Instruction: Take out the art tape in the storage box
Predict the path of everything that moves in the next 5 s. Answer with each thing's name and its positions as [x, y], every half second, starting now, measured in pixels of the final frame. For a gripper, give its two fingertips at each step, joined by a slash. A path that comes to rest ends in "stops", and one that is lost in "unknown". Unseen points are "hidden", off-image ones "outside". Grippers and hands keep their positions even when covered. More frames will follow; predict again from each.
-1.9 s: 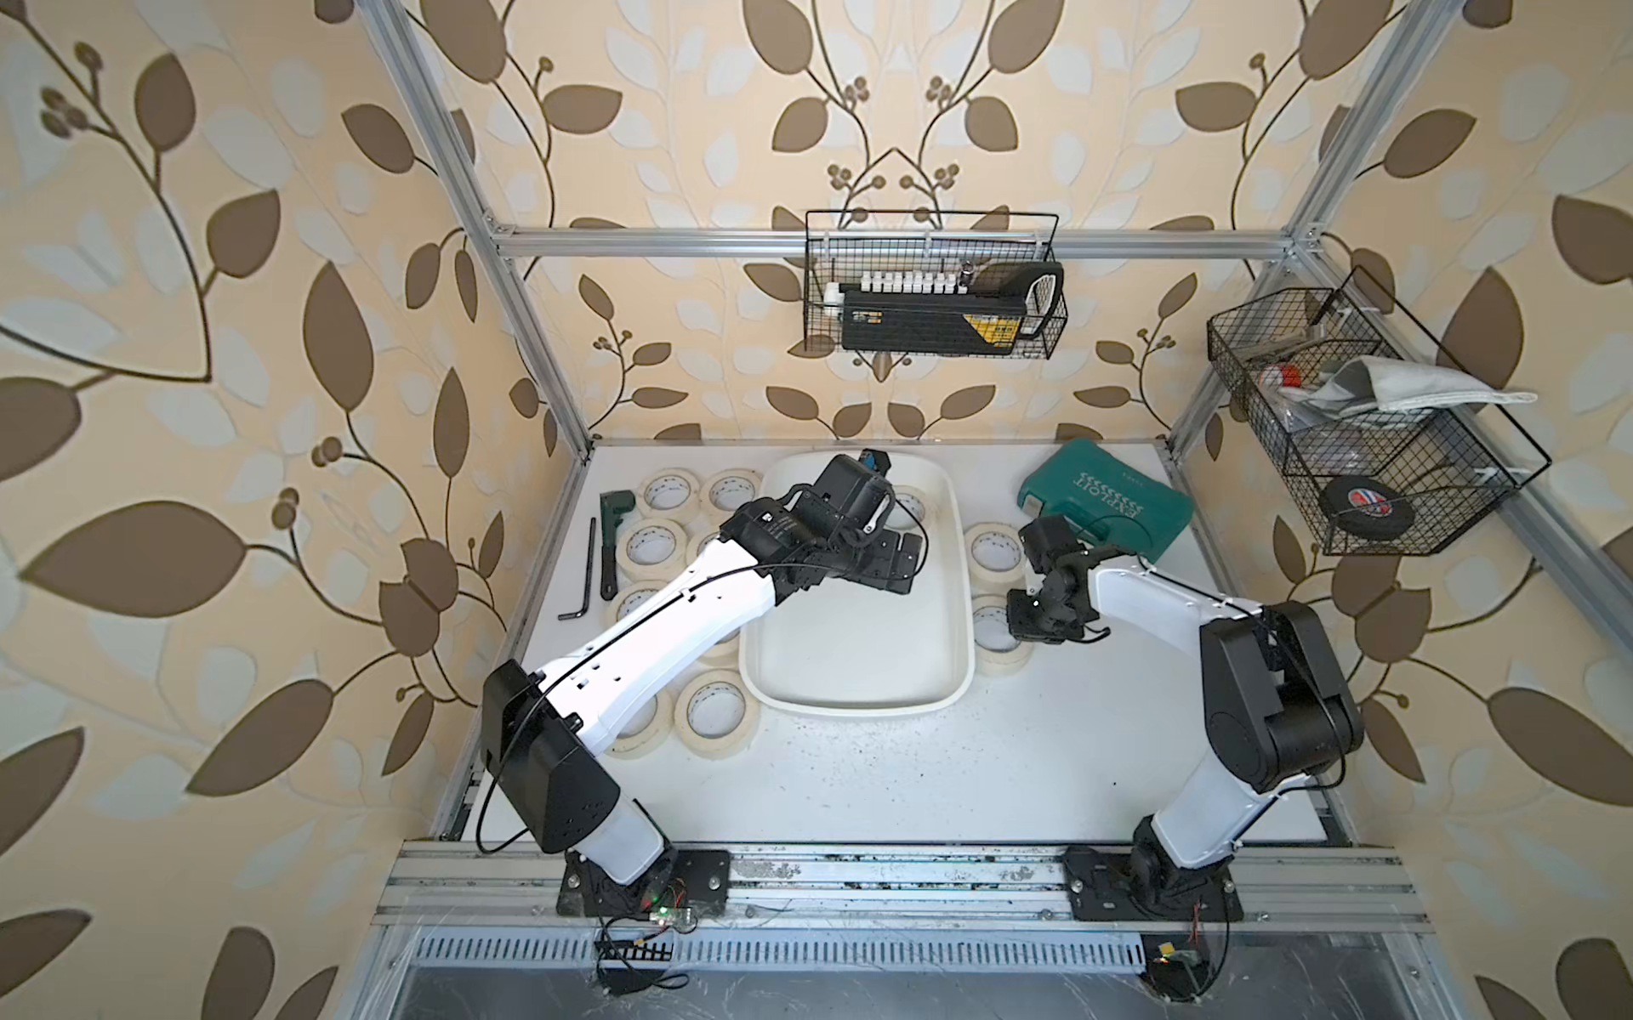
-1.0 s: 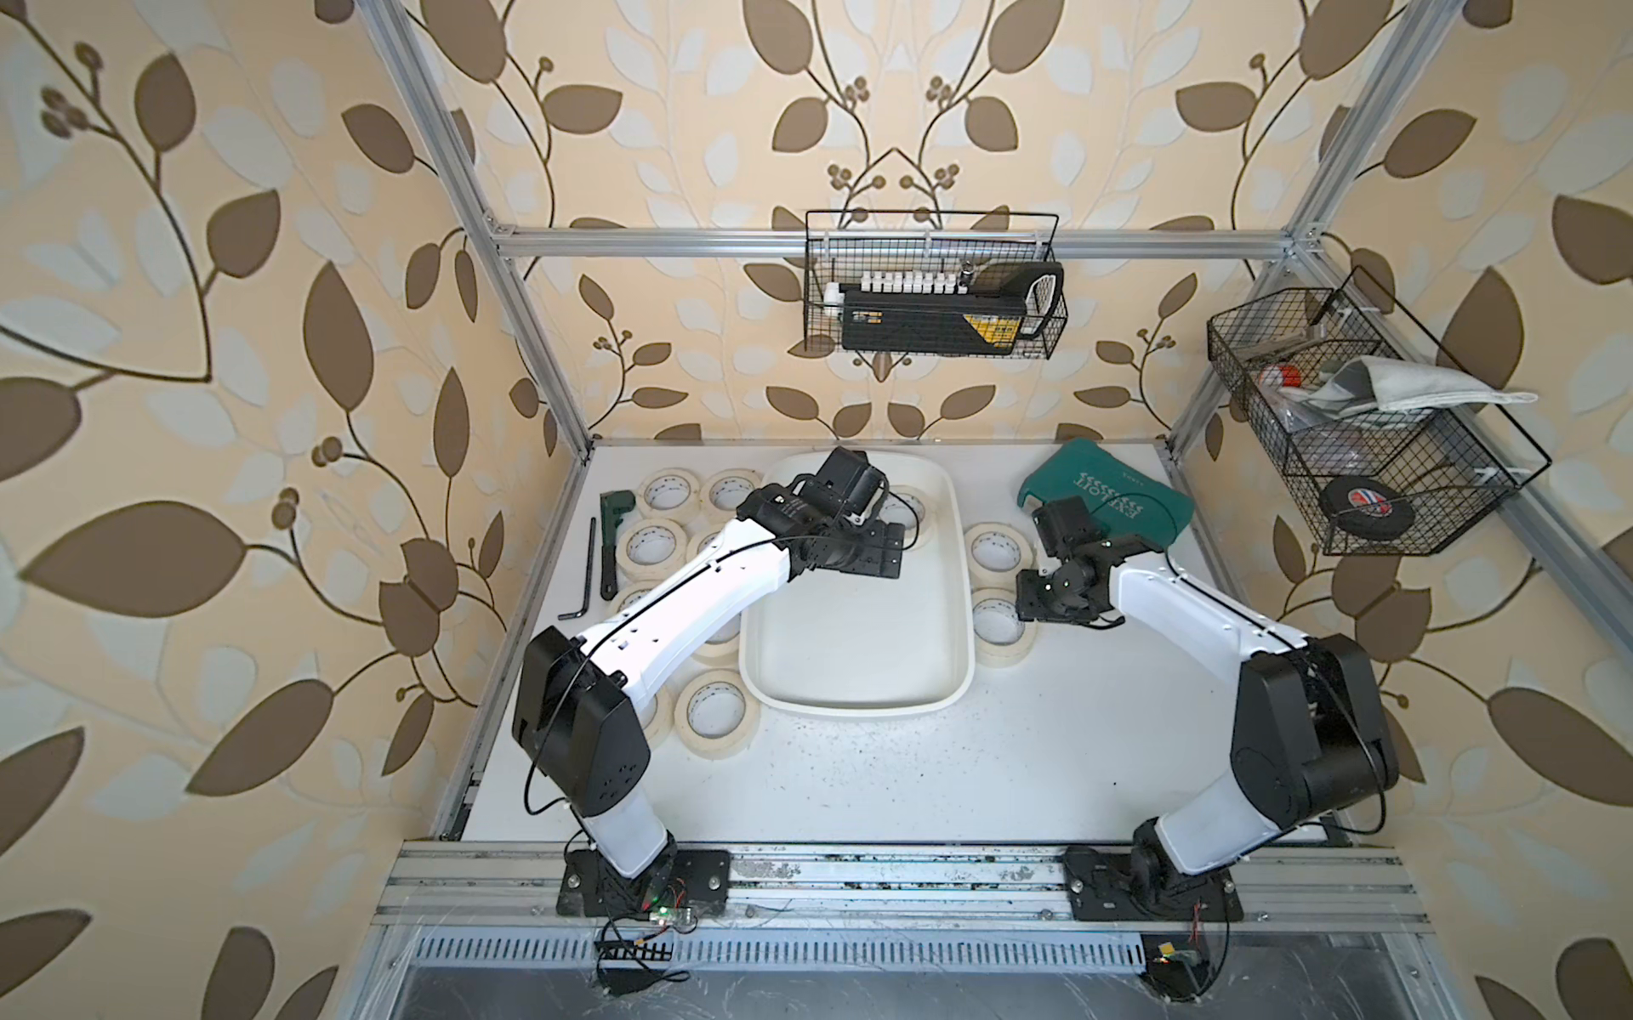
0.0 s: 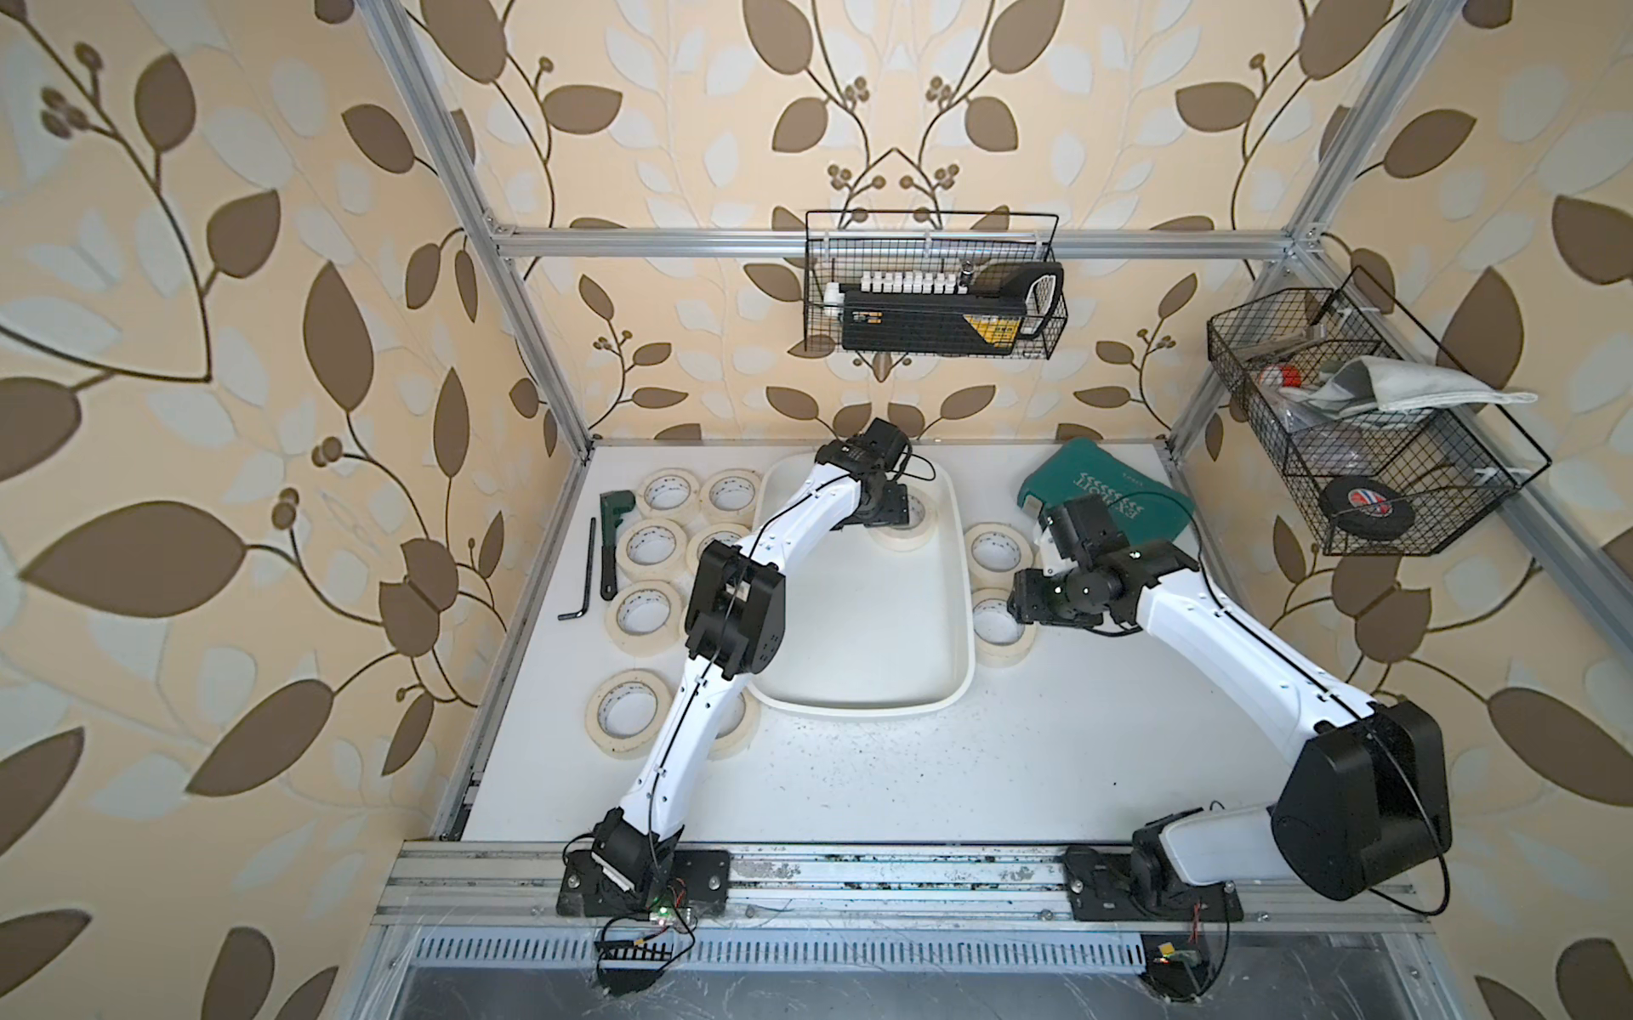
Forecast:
beige masking tape roll: [901, 518] [901, 518] [898, 519] [893, 523] [883, 534] [891, 554] [891, 578] [885, 599] stops
robot's left gripper: [846, 519]/[895, 515] [852, 509]/[894, 506] [860, 514]/[887, 513] [865, 514]/[877, 514] [847, 527]/[860, 527] [840, 525]/[854, 527] [856, 568]/[871, 573] [850, 571]/[864, 577] [851, 576]/[865, 582] [852, 576]/[866, 581] [840, 556]/[894, 573]
robot's right gripper: [1009, 607]/[1045, 610] [1007, 608]/[1043, 611] [1006, 608]/[1042, 612] [1006, 608]/[1041, 612] [1008, 603]/[1046, 607] [1000, 590]/[1045, 596] [953, 575]/[1002, 576] [906, 595]/[958, 590] [893, 582]/[943, 578] [909, 584]/[921, 583] [914, 587]/[925, 586]

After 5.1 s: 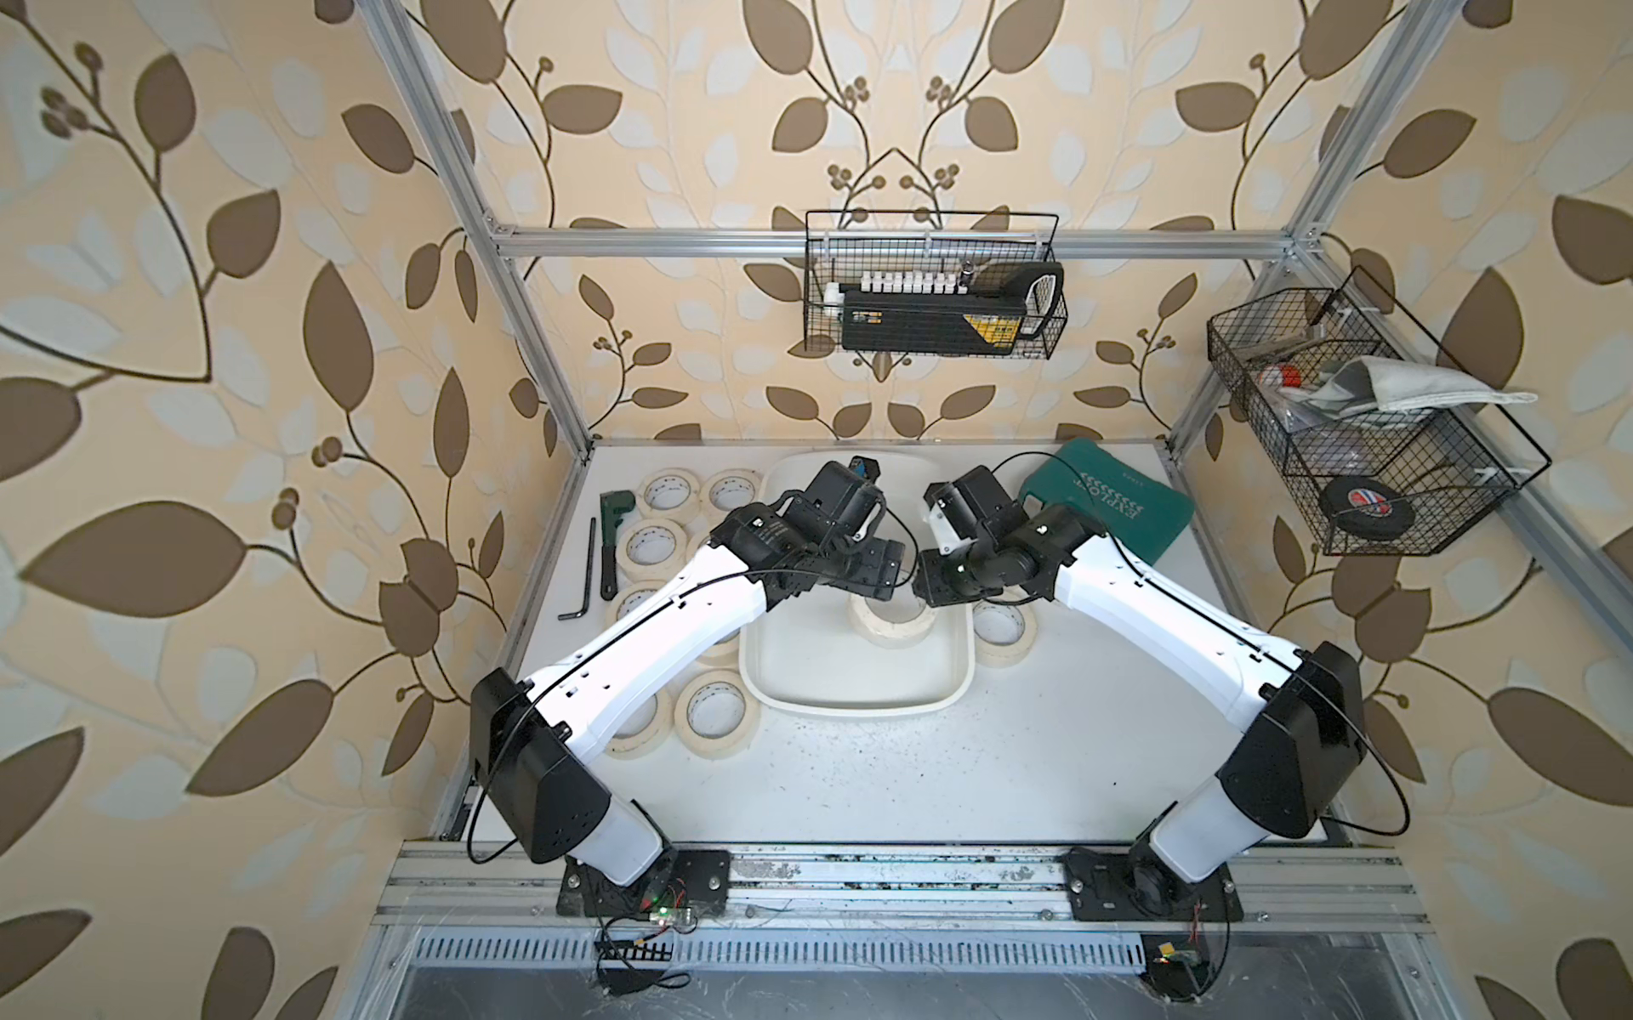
beige masking tape roll: [896, 607] [954, 566] [1017, 594] [1081, 632] [1094, 646] [1081, 648] stops
robot's left gripper: [836, 551]/[896, 569] [817, 550]/[885, 567] [812, 549]/[881, 564] [810, 549]/[879, 562] [804, 552]/[873, 565] [796, 555]/[865, 567] [755, 544]/[825, 546] [649, 530]/[720, 521] [585, 593]/[652, 573] [596, 592]/[660, 575] [606, 595]/[669, 579]
robot's right gripper: [917, 589]/[928, 587] [974, 560]/[986, 559] [1082, 588]/[1095, 592] [1129, 657]/[1140, 665] [1118, 660]/[1128, 668] [1101, 654]/[1119, 666] [1105, 614]/[1138, 636] [1095, 567]/[1158, 596] [1071, 582]/[1134, 600] [1055, 576]/[1119, 578] [1052, 583]/[1115, 584]

